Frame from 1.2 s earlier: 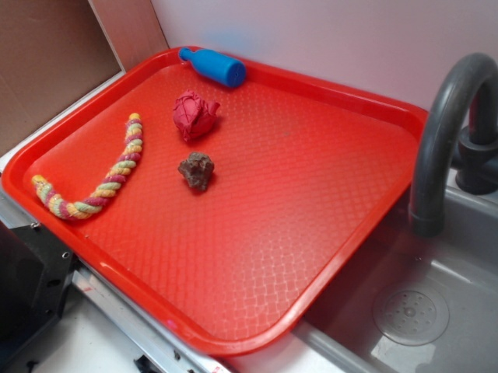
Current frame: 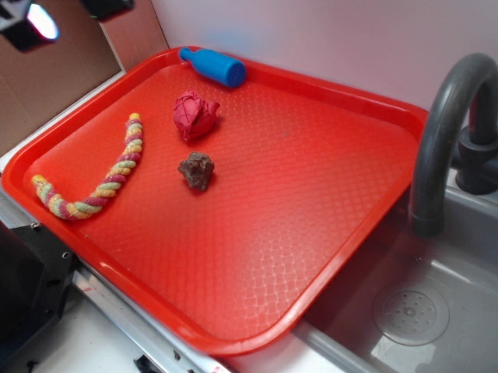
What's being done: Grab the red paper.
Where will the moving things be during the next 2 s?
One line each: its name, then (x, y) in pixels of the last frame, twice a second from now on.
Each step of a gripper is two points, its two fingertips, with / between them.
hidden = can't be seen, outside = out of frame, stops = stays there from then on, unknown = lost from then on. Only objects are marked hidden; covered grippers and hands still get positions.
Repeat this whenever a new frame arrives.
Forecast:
robot's right gripper: (54, 45)/(115, 21) (127, 73)/(184, 50) (159, 104)/(212, 85) (180, 139)/(230, 125) (189, 140)/(225, 131)

